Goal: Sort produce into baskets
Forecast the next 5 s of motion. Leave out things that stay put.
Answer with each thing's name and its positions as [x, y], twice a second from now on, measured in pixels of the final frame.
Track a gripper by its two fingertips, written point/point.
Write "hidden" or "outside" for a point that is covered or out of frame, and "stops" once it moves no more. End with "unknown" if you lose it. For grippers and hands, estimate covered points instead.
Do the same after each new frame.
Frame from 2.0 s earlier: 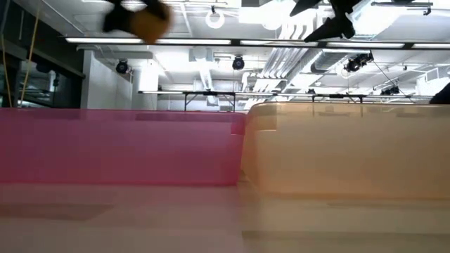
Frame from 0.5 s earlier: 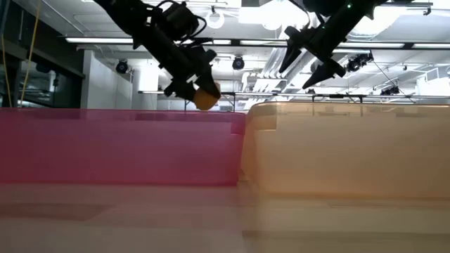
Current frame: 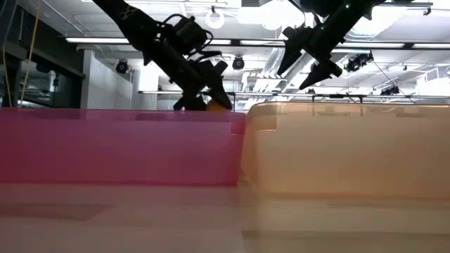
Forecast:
yellow bell pepper: [217, 110] hidden hidden hidden hidden [240, 104] [319, 48] [306, 99] [292, 150] [293, 161] [297, 161]
robot's left gripper: [217, 117]/[230, 109] [216, 116]/[235, 104] [189, 79]/[206, 64] [170, 54]/[187, 37] [169, 52]/[187, 35] [170, 32]/[185, 11] [169, 32]/[184, 11] [169, 32]/[184, 11] [169, 32]/[184, 10] [171, 33]/[185, 10] [169, 40]/[185, 17]
robot's right gripper: [278, 75]/[298, 89] [277, 73]/[297, 87] [247, 78]/[266, 97] [230, 126]/[250, 129] [234, 146]/[253, 143] [232, 104]/[245, 107] [313, 37]/[316, 63] [334, 85]/[349, 109] [300, 55]/[318, 87] [322, 88]/[347, 87] [338, 142]/[369, 141]

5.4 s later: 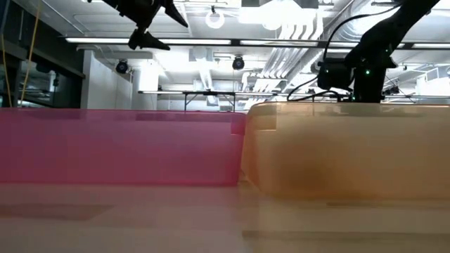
red bell pepper: hidden hidden [321, 76] [320, 88] [318, 100] hidden hidden hidden hidden hidden hidden
red bell pepper: hidden hidden hidden hidden hidden hidden hidden hidden [103, 111] [165, 99] [269, 79]
robot's left gripper: [170, 48]/[187, 28] [185, 39]/[198, 13] [204, 24]/outside [193, 22]/outside [174, 9]/outside [108, 74]/[126, 63] [50, 119]/[72, 128] [48, 135]/[70, 147] [59, 136]/[73, 144] [174, 62]/[190, 42] [262, 92]/[283, 59]
robot's right gripper: [339, 153]/[371, 154] [338, 151]/[356, 153] [313, 63]/[319, 86] [310, 76]/[328, 102] [290, 88]/[320, 122] [296, 66]/[318, 91] [288, 70]/[310, 92] [283, 70]/[305, 91] [284, 70]/[306, 92] [280, 61]/[302, 82] [298, 16]/[313, 45]

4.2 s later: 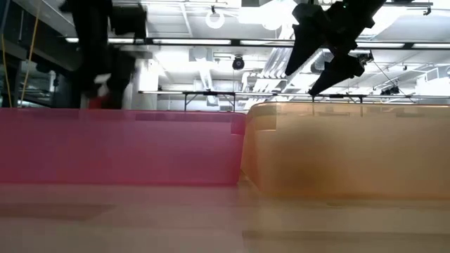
yellow bell pepper: [304, 162] [304, 162] [304, 162] [304, 162] [314, 158] [328, 153] stops
red bell pepper: [103, 111] [206, 91] [271, 82] [279, 94] [284, 105] hidden hidden hidden hidden hidden hidden
robot's left gripper: [101, 111]/[119, 111] [209, 70]/[226, 43] [271, 96]/[293, 60] [266, 103]/[290, 68] [274, 63]/[291, 17] [215, 46]/[229, 18] [202, 59]/[218, 37] [200, 68]/[213, 40] [199, 32]/outside [184, 10]/outside [180, 10]/outside
robot's right gripper: [288, 75]/[310, 94] [283, 36]/[302, 61] [302, 20]/[318, 48] [301, 22]/[318, 49] outside/[326, 29] outside/[403, 13] outside outside outside outside [416, 100]/outside

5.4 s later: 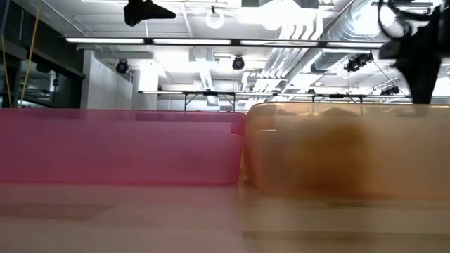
robot's left gripper: [176, 17]/outside [173, 21]/outside [175, 17]/outside outside outside outside outside outside outside stops
robot's right gripper: [422, 116]/outside [434, 153]/outside [437, 164]/outside [331, 44]/[359, 65] [312, 67]/[335, 91] [306, 72]/[335, 99] [301, 35]/[323, 66] [303, 37]/[321, 64] [298, 45]/[317, 67] stops

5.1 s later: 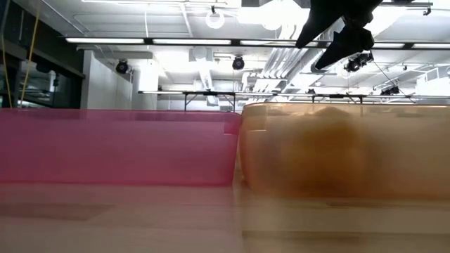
red bell pepper: hidden hidden hidden hidden hidden hidden hidden hidden hidden [162, 15] [280, 38]
robot's left gripper: outside outside outside outside outside outside outside outside [0, 88]/[33, 76] [174, 25]/outside [287, 54]/[296, 37]
robot's right gripper: [298, 48]/[316, 68] [299, 49]/[317, 68] [298, 49]/[317, 68] [297, 49]/[317, 68] [297, 49]/[317, 68] [301, 53]/[321, 70] [301, 54]/[321, 70] [301, 54]/[321, 70] [302, 50]/[321, 67] [305, 7]/[324, 39] [305, 9]/[331, 48]

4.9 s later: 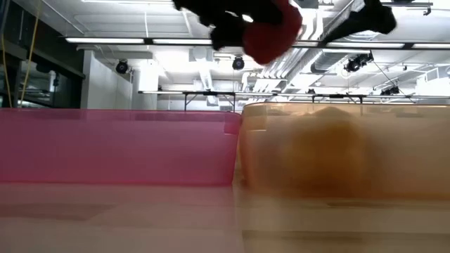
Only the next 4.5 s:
red bell pepper: [272, 32] [309, 61] [302, 62] [294, 63] [290, 64] [291, 65] [315, 107] [317, 120] stops
robot's left gripper: [273, 46]/[282, 26] [305, 70]/[318, 63] [297, 72]/[309, 65] [292, 60]/[300, 49] [286, 65]/[298, 52] [280, 68]/[293, 48] [269, 70]/[283, 46] [208, 45]/[208, 23] [160, 51]/[169, 21] [163, 45]/[173, 15]
robot's right gripper: [300, 1]/[322, 41] [312, 37]/[349, 70] [287, 56]/[326, 89] [287, 62]/[328, 93] [290, 67]/[332, 97] [288, 48]/[325, 82] [300, 36]/[333, 69] [323, 41]/[355, 73] outside outside

